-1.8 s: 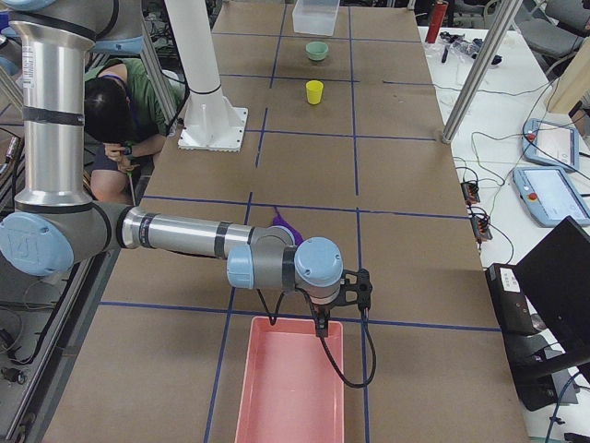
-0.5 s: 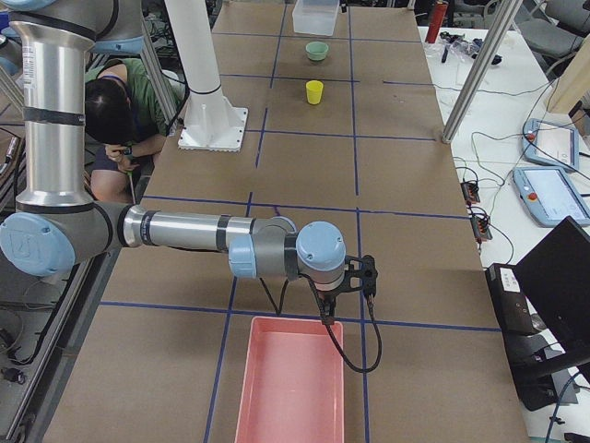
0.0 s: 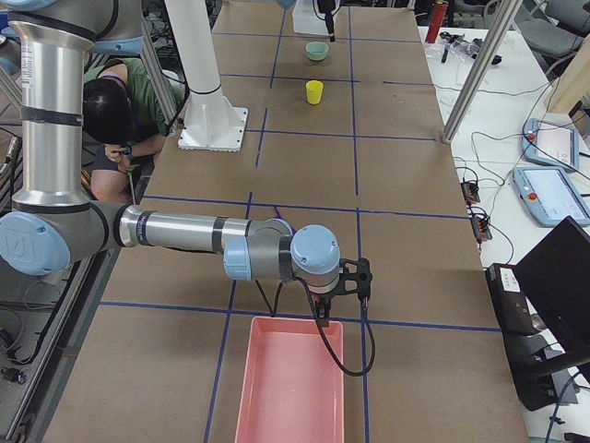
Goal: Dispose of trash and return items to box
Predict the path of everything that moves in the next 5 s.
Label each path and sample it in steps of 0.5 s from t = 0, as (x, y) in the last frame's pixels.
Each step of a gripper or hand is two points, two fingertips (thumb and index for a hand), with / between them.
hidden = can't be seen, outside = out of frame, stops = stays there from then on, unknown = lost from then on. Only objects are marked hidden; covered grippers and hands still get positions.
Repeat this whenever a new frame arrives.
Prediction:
yellow cup: (314, 91) (314, 91) (314, 91) (316, 89) (321, 81) (326, 72) (341, 48) (355, 21) (363, 3) hidden hidden
robot's left gripper: (331, 41)/(332, 47) (319, 66)/(320, 73) (315, 77)/(316, 86) (311, 83)/(312, 92) (311, 89)/(312, 92) (322, 76)/(322, 77) (339, 46)/(339, 46) (355, 15)/(355, 16) outside outside outside
robot's right gripper: (326, 283)/(326, 317) (328, 277)/(328, 312) (330, 272)/(328, 307) (331, 270)/(329, 304) (330, 269)/(328, 304) (331, 264)/(328, 298) (325, 233)/(320, 262) (302, 233)/(295, 259) (290, 235)/(284, 258) (286, 236)/(282, 258) (285, 241)/(284, 247)

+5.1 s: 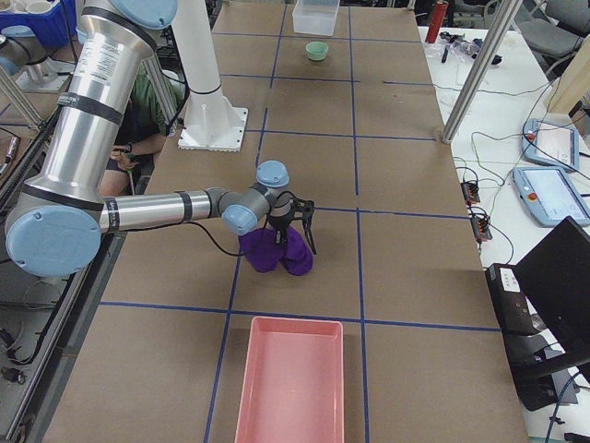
purple cloth: (277, 247) (287, 224) (295, 206) (302, 191) (308, 176) (306, 181) (302, 189) (297, 212) (291, 266) (299, 326) (306, 380)
robot's left gripper: outside outside outside (321, 0)/(321, 1) (315, 9)/(315, 10) (313, 13)/(313, 14) (315, 12)/(314, 15) (327, 3)/(324, 8) outside outside/(335, 5) (331, 18)/(328, 24)
robot's right gripper: (285, 240)/(285, 243) (287, 215)/(287, 216) (294, 175)/(294, 176) (307, 151)/(307, 151) (309, 148)/(309, 148) (307, 151)/(307, 152) (303, 161)/(303, 161) (297, 183)/(297, 184) (288, 235)/(288, 236) (300, 315)/(300, 315) (311, 367)/(311, 369)

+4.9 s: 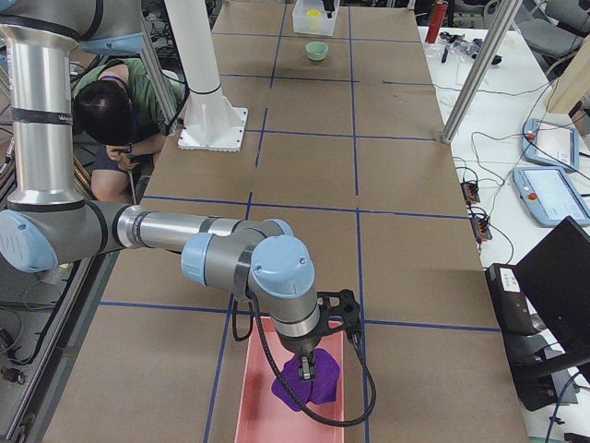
purple cloth: (306, 379) (303, 388) (301, 397) (299, 403) stops
light green bowl: (316, 51) (316, 51) (316, 51) (316, 51) (316, 51) (315, 48) (315, 39) (316, 29) (322, 17) (328, 4) (326, 2)
robot's left gripper: (332, 17)/(329, 23) (327, 24)/(324, 30) (321, 38)/(319, 45) (318, 46)/(316, 52) (317, 52)/(317, 54) (313, 52)/(313, 53) (312, 42)/(312, 42) (318, 32)/(318, 32) (327, 14)/(327, 14) (328, 5)/(328, 6) (321, 2)/(321, 3)
robot's right gripper: (310, 363)/(310, 365) (313, 356)/(314, 383) (325, 308)/(324, 348) (328, 260)/(325, 294) (327, 235)/(323, 268) (325, 234)/(322, 267) (314, 242)/(311, 275) (300, 255)/(300, 286) (305, 265)/(304, 296) (331, 269)/(331, 301) (337, 260)/(337, 291)

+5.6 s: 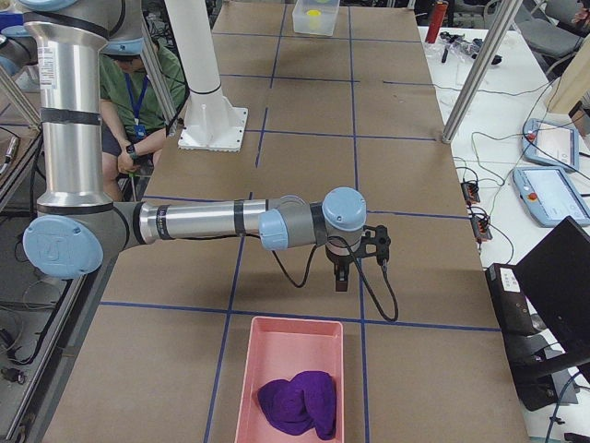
hand on the left: (132, 160)/(126, 169) (129, 164)/(124, 173) (127, 168)/(122, 178) (126, 169)/(122, 179) (128, 168)/(123, 178) (124, 172)/(119, 181) (116, 178)/(111, 186) (109, 183)/(104, 191) stops
hand on the right: (121, 164)/(124, 173) (113, 167)/(115, 178) (105, 169)/(107, 184) (101, 171)/(102, 185) (101, 172)/(100, 183) (100, 175)/(99, 185) (100, 178)/(99, 188) stops
robot's right gripper: (341, 254)/(341, 285) (341, 251)/(342, 283) (341, 247)/(342, 279) (339, 248)/(340, 279) (338, 251)/(338, 282) (337, 253)/(336, 285) (335, 255)/(335, 286) (331, 258)/(330, 290) (329, 262)/(327, 294) stops

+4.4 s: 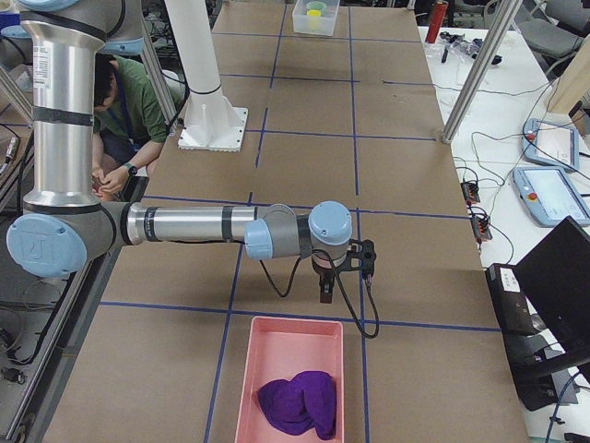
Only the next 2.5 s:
robot's right gripper: (328, 265)/(327, 297) (330, 265)/(329, 297) (334, 266)/(332, 297) (337, 265)/(336, 296) (340, 263)/(339, 295) (341, 262)/(340, 294)

